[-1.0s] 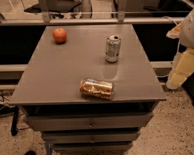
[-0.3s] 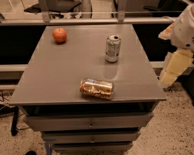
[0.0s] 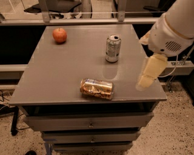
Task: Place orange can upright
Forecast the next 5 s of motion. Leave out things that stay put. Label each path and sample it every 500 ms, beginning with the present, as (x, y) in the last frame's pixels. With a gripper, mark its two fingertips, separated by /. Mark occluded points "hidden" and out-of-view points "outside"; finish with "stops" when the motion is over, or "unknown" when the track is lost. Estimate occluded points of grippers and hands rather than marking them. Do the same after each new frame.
orange can: (97, 89) (97, 89) (97, 89) (97, 89) (97, 89) (97, 86) (92, 75) (80, 62) (72, 57) (71, 54) (70, 53)
gripper: (140, 88)/(140, 41) (106, 97)/(110, 52) (86, 103)/(93, 62) (79, 105)/(86, 71) (80, 99)/(85, 81) (80, 93)/(84, 77) (73, 80)/(77, 64) (61, 62)/(65, 48) (55, 51)/(59, 38) (52, 48)/(56, 34) (51, 47)/(55, 33)

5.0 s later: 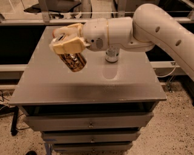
orange can: (70, 53) (87, 46) (107, 35) (125, 25) (136, 21) (135, 24) (134, 31) (134, 39) (133, 45) (132, 44) (131, 44)
gripper: (51, 47)/(55, 33) (71, 41)/(76, 25) (95, 29)/(99, 13) (115, 19)/(118, 4) (128, 13)/(133, 1) (129, 18)/(133, 6) (129, 25)/(133, 13) (130, 33)/(134, 23) (130, 38)/(133, 29) (129, 39)/(132, 29) (127, 40)/(131, 29)

